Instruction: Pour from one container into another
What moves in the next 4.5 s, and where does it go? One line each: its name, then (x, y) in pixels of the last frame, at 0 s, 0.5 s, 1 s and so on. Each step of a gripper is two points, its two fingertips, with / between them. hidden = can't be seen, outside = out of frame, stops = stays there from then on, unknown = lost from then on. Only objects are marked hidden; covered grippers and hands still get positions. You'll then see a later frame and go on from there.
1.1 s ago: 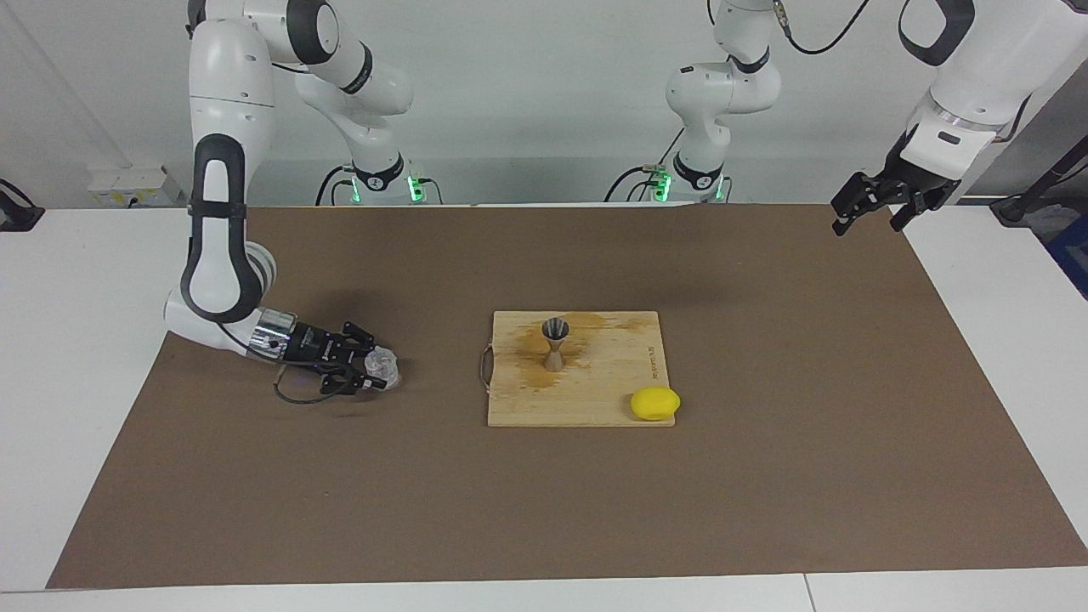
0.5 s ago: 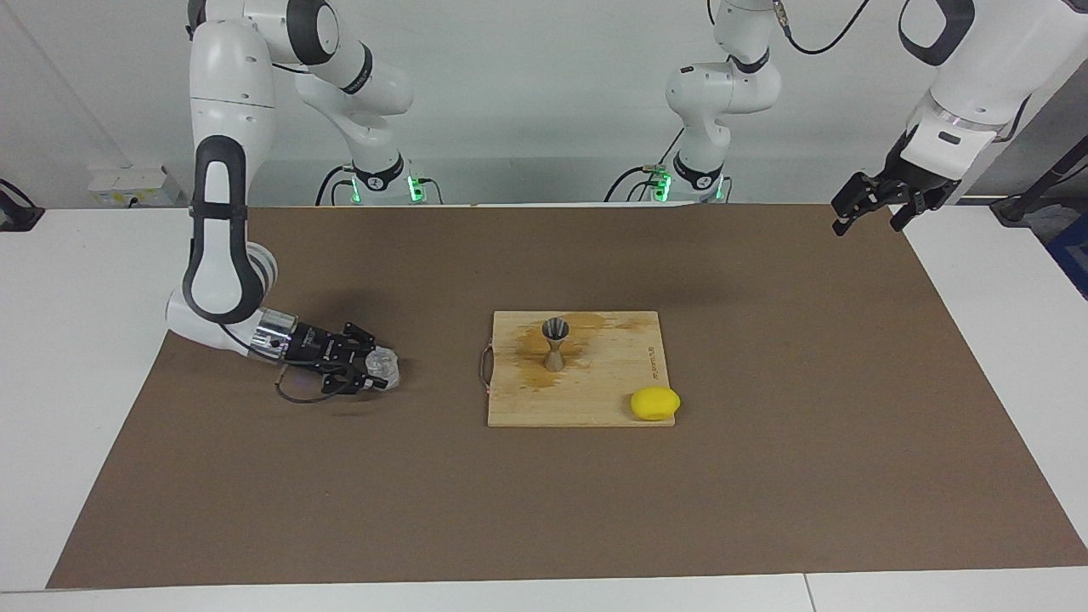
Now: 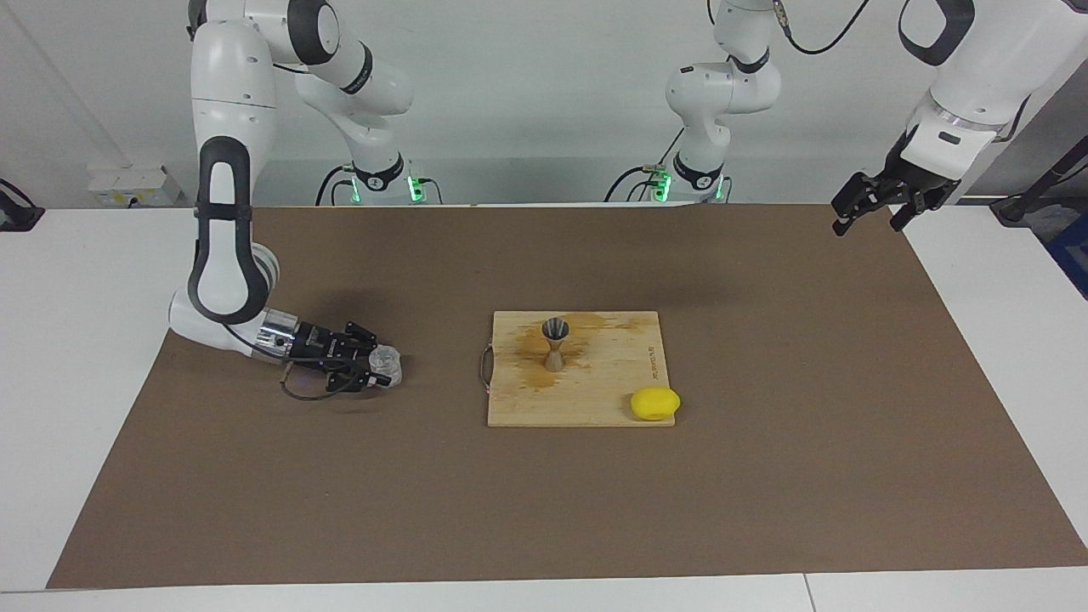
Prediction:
left gripper: (389, 381)/(391, 355) (383, 385)/(389, 348) (371, 373)/(375, 331) (337, 334)/(332, 295) (314, 338)/(328, 335) (249, 305)/(300, 315) (222, 243)/(282, 250) (218, 226)/(281, 232) (220, 224)/(288, 229) (224, 221)/(291, 226)

